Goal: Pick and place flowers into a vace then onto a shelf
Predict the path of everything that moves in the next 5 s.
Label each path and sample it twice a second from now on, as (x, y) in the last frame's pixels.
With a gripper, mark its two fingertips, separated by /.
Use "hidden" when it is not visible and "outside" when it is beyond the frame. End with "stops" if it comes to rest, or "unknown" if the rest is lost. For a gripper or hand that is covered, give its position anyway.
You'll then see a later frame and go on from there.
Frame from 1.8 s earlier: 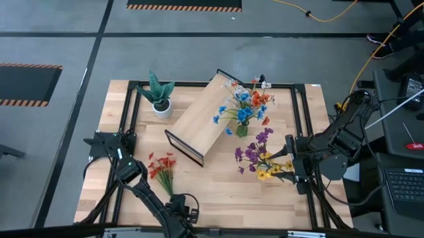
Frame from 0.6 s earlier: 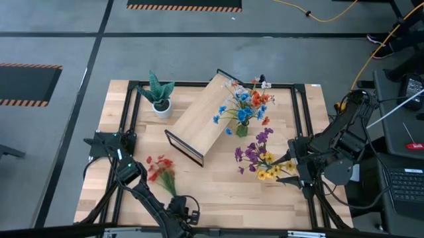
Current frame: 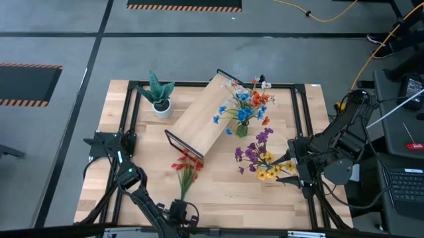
red flower bunch: (187, 173) (189, 179) (189, 179) (189, 179) (198, 184) (207, 188) (216, 193) (245, 183) (270, 175) (288, 200) (304, 208)
robot's left gripper: (178, 208)/(179, 208) (180, 211)/(180, 211) (181, 208)/(184, 210) (180, 205)/(186, 208) (180, 207)/(181, 208) (183, 215)/(183, 216) (200, 211)/(200, 211) (206, 182)/(206, 182) (229, 181)/(229, 181) (242, 192)/(243, 192) (263, 185)/(263, 185)
robot's right gripper: (276, 181)/(271, 165) (276, 181)/(271, 165) (276, 181)/(271, 165) (276, 181)/(271, 165) (276, 181)/(271, 165) (275, 182)/(270, 166) (274, 183)/(269, 167) (276, 183)/(271, 167) (276, 181)/(270, 166) (281, 171)/(276, 155) (286, 172)/(280, 156)

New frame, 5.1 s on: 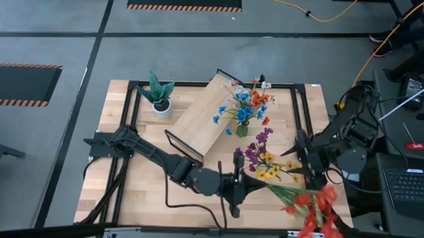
red flower bunch: (307, 208) (313, 200) (316, 191) (318, 177) (318, 174) (318, 175) (317, 177) (317, 177) (318, 178) (319, 176) (317, 157)
robot's left gripper: (265, 183)/(265, 183) (277, 168)/(277, 168) (279, 169)/(279, 169) (282, 160)/(282, 160) (282, 160)/(282, 160) (282, 160)/(282, 160) (282, 158)/(282, 159) (282, 159)/(282, 159) (281, 161)/(281, 161) (280, 162)/(280, 166) (263, 168)/(263, 176)
robot's right gripper: (286, 172)/(281, 156) (283, 179)/(278, 162) (285, 176)/(281, 157) (282, 176)/(279, 158) (274, 170)/(271, 152) (281, 171)/(279, 159) (275, 166)/(273, 155) (275, 166)/(273, 154) (274, 162)/(274, 159) (274, 160)/(274, 160) (280, 152)/(280, 152)

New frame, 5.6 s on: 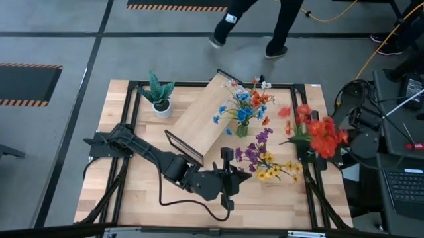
red flower bunch: (313, 135) (310, 139) (306, 143) (302, 145) (298, 146) (293, 146) (291, 149) (290, 153) (295, 170) (298, 176) (300, 178)
robot's left gripper: (251, 175)/(251, 175) (245, 176)/(245, 176) (230, 173)/(230, 173) (224, 169)/(224, 169) stops
robot's right gripper: (289, 141)/(289, 141) (287, 145)/(287, 145) (287, 154)/(287, 154) (283, 160)/(283, 160) (278, 160)/(278, 159) (276, 160)/(276, 160) (275, 162)/(275, 162) (275, 165)/(274, 163) (278, 178)/(277, 172) (281, 173)/(279, 166) (281, 166)/(281, 159)

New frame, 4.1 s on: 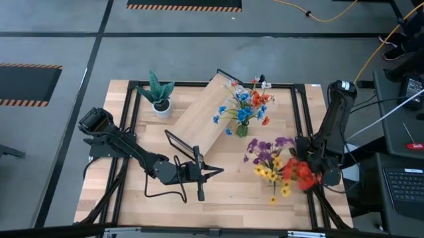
red flower bunch: (296, 174) (299, 176) (301, 179) (302, 178) stops
robot's left gripper: (224, 170)/(224, 170) (224, 170)/(224, 170) (224, 170)/(224, 170) (224, 170)/(224, 170) (224, 170)/(224, 170) (224, 170)/(224, 170) (224, 170)/(224, 170) (224, 170)/(224, 170) (220, 166)/(220, 166) (217, 157)/(217, 157) (194, 142)/(194, 142)
robot's right gripper: (280, 179)/(278, 172) (281, 170)/(279, 164) (280, 161)/(280, 155) (277, 153)/(278, 147) (273, 148)/(275, 143) (268, 146)/(269, 140) (263, 140)/(265, 134) (258, 134)/(259, 129) stops

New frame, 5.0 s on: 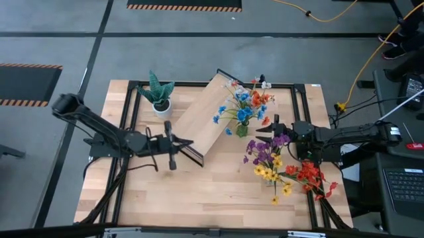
red flower bunch: (305, 178) (305, 178) (305, 177) (305, 174) (304, 170) (303, 168) stops
green vase with blue, orange and white flowers: (244, 109) (244, 109) (244, 109) (244, 109) (244, 109) (244, 108) (245, 107) (246, 108) (253, 100) (261, 90) (270, 81)
robot's left gripper: (194, 142)/(194, 142) (191, 134)/(191, 134) stops
robot's right gripper: (256, 137)/(256, 131) (254, 132)/(256, 123) (250, 131)/(253, 123) (244, 128)/(247, 120) (241, 125)/(245, 117) (240, 125)/(243, 117) (241, 122)/(243, 118) (243, 121)/(245, 117) (252, 115)/(254, 111) (260, 106)/(262, 102) (258, 100)/(260, 95)

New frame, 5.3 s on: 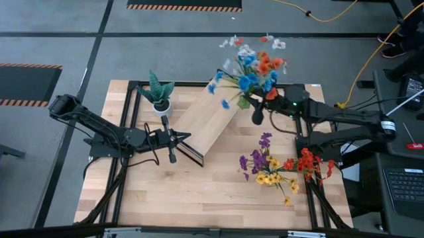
green vase with blue, orange and white flowers: (250, 73) (233, 73) (230, 66) (229, 66) (227, 67) stops
robot's right gripper: (243, 95)/(246, 91) (227, 93)/(229, 89) (224, 87)/(226, 83) (224, 86)/(227, 82) (222, 88)/(224, 84) (221, 91)/(226, 82) (229, 91)/(234, 82) (248, 100)/(253, 90) (264, 113)/(267, 103) (272, 111)/(278, 103) (273, 108)/(278, 100)

